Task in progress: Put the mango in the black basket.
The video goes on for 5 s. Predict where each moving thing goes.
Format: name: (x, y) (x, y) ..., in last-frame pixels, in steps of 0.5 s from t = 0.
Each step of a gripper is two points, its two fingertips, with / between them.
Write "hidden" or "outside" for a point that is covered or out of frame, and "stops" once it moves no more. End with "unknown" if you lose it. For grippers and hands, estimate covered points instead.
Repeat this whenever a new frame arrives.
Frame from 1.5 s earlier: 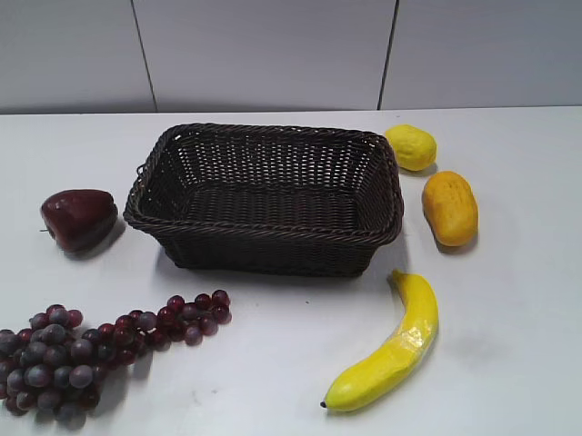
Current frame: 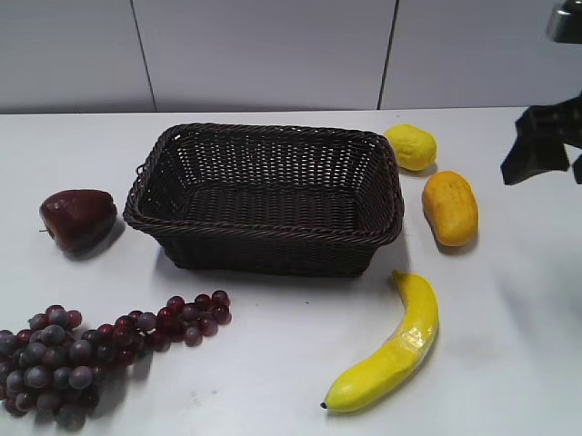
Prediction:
orange mango: (450, 208) (451, 209) (454, 210) (463, 214) (425, 207) (362, 194) (310, 187) (292, 198) (279, 206) stops
robot's right gripper: (513, 179)/(575, 179) (433, 196)/(480, 196) (430, 214)/(476, 213) (437, 223)/(481, 221) (455, 141)/(503, 138) (302, 113)/(348, 102) (287, 202)/(326, 187) (289, 172)/(335, 153) (461, 65)/(510, 58) (569, 183)/outside outside

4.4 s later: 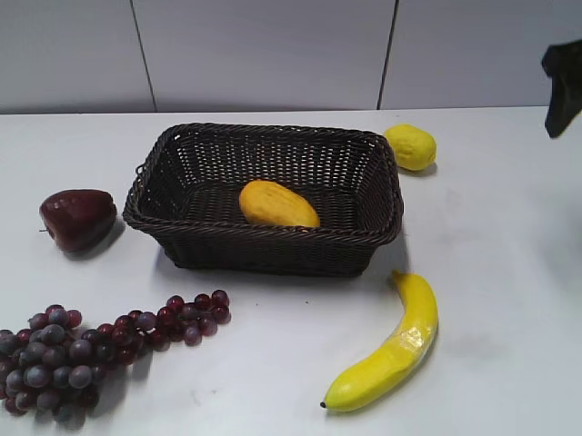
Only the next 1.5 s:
robot's right gripper: (563, 148)/outside outside outside outside

